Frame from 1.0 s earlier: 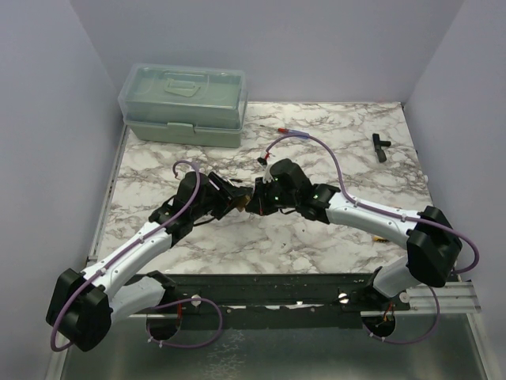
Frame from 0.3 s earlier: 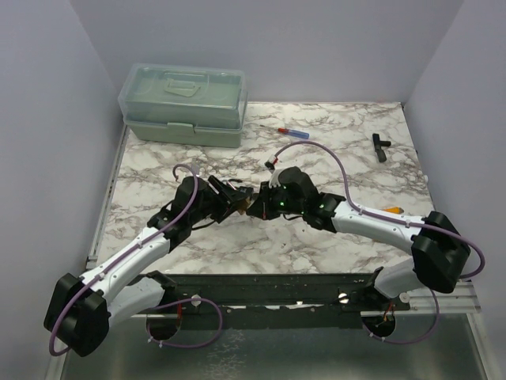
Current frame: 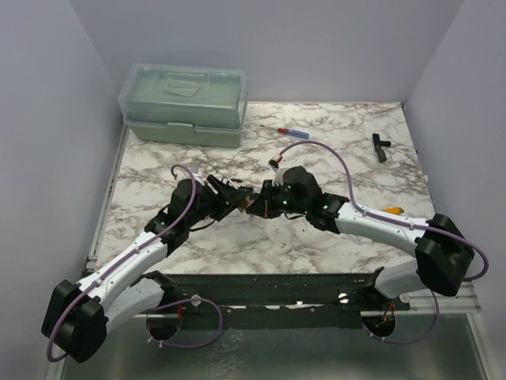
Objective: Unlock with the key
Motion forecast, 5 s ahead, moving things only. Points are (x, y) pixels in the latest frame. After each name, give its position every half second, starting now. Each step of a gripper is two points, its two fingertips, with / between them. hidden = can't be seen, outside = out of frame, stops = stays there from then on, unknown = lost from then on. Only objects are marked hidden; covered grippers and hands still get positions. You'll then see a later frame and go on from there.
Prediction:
brass padlock with silver shackle: (240, 196) (239, 188) (239, 182) (238, 184) (237, 186) (236, 189) (235, 191) (234, 191) (231, 194) (238, 194) (245, 201)
small silver keys on a ring: hidden (252, 209) (251, 203) (251, 206) (251, 209) (251, 211) (251, 212) hidden (247, 215) hidden (266, 219)
robot's left gripper: (239, 203)/(246, 194) (241, 196)/(248, 188) (242, 190)/(249, 185) (241, 187)/(248, 183) (240, 196)/(246, 188) (239, 200)/(244, 190) (239, 201)/(243, 189) (239, 200)/(242, 189) (236, 204)/(238, 192) (229, 203)/(233, 188) (218, 199)/(220, 193)
robot's right gripper: (248, 208)/(248, 208) (249, 203)/(249, 203) (249, 200)/(249, 200) (248, 198)/(248, 198) (251, 201)/(260, 195) (249, 201)/(265, 190) (239, 201)/(253, 191) (236, 201)/(246, 195) (236, 200)/(238, 199) (241, 200)/(243, 199) (252, 201)/(254, 199)

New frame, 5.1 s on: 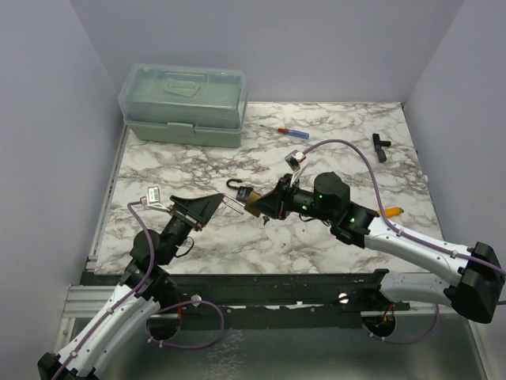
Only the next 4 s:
brass padlock with silver shackle: (246, 203) (251, 206) (241, 219) stops
small silver keys on a ring: (266, 219) hidden (256, 230) (254, 229) (251, 227) stops
robot's left gripper: (218, 199)/(222, 194) (212, 195)/(223, 190) (175, 196)/(202, 190) stops
robot's right gripper: (251, 204)/(253, 203) (256, 207)/(259, 205) (245, 219)/(248, 218) (226, 222)/(228, 222) (237, 218)/(239, 218) (235, 214)/(245, 215) (253, 204)/(268, 205) (296, 179)/(320, 178) (328, 186)/(349, 196)

